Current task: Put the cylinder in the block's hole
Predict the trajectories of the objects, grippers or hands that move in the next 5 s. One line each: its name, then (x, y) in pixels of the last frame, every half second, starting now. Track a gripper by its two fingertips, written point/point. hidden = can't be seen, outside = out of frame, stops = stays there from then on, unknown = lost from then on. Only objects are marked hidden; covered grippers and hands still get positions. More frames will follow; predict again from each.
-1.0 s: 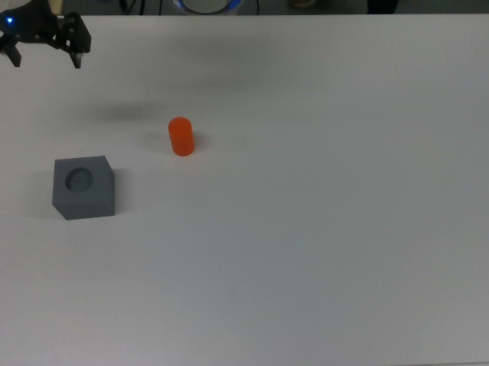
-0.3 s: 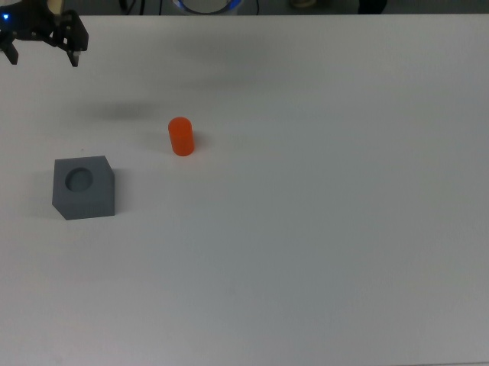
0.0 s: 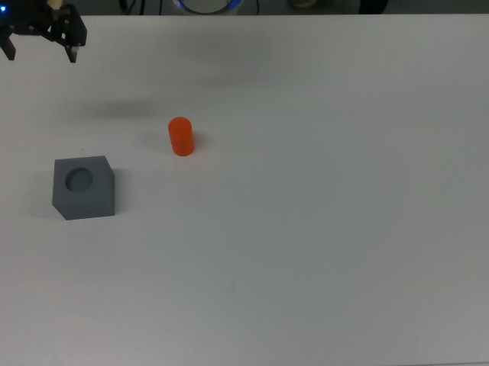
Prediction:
orange cylinder: (181, 136) (181, 136) (181, 136) (182, 136) (184, 137) (156, 140) (76, 146) (63, 166) (68, 168) (78, 166) (85, 163)
gray block with round hole: (84, 188) (84, 188) (84, 188) (84, 188) (84, 188) (84, 188) (84, 188) (84, 188) (85, 187) (91, 186) (95, 182)
gripper: (14, 55)/(72, 59) (67, 58)/(122, 56) (144, 97)/(190, 87) (164, 128)/(206, 116) (174, 133)/(203, 124) (156, 137)/(180, 132) (49, 129)/(79, 130) (45, 154)/(73, 155) (48, 157)/(76, 158) (57, 159)/(84, 160) (68, 150)/(95, 151)

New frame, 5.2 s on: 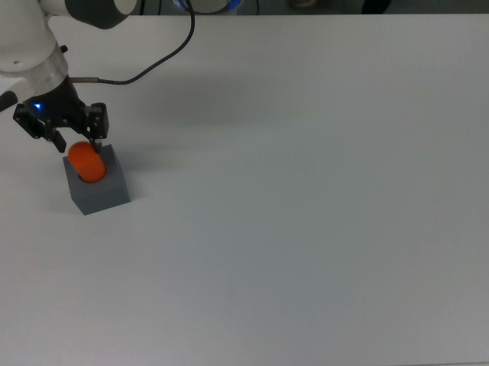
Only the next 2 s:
gripper: (66, 150)/(98, 150) (42, 123)/(95, 123) (8, 71)/(65, 75) (1, 61)/(58, 67) (1, 62)/(58, 67)

